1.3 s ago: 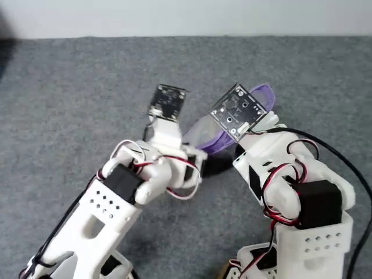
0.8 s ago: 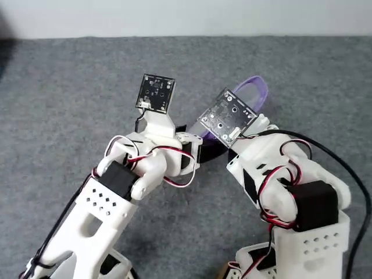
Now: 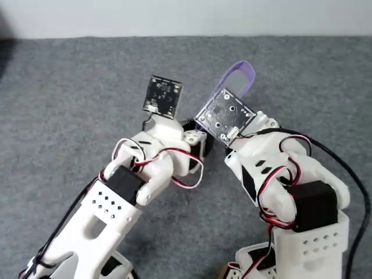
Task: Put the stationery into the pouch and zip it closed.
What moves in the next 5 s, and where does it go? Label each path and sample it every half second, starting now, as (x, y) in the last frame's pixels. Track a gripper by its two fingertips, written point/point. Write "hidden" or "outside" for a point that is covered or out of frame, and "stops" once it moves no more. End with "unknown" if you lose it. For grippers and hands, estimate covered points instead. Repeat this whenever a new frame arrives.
translucent purple-trimmed zipper pouch: (221, 109) (209, 104) (205, 111) (204, 118) (198, 123) (188, 128) (171, 133) (146, 149) (131, 172) stops
left gripper: (196, 119)/(210, 124) (192, 121)/(203, 122) (185, 129)/(195, 131) (180, 138)/(191, 139) (167, 139)/(188, 141) (150, 137)/(184, 141) (130, 136)/(173, 138) (103, 141)/(148, 135) (71, 153)/(103, 144) (67, 155)/(77, 152) (92, 159)/(96, 158)
right gripper: (219, 133)/(223, 128) (239, 100)/(244, 97) (255, 80)/(260, 76) (269, 75)/(273, 71) (283, 81)/(288, 79) (297, 92)/(302, 90) (301, 106)/(308, 106) (293, 127)/(300, 127) (284, 153)/(291, 153) (281, 171)/(287, 172) (276, 183)/(282, 184)

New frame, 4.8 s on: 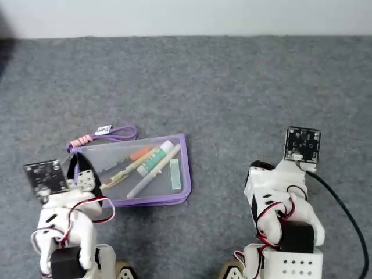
left gripper: (74, 154)/(79, 153) (112, 164)/(116, 164) (113, 181)/(117, 181) (112, 186)/(116, 187) stops
right gripper: (280, 177)/(286, 177) (271, 191)/(277, 191) (267, 197)/(272, 198) (267, 200)/(272, 200) stops

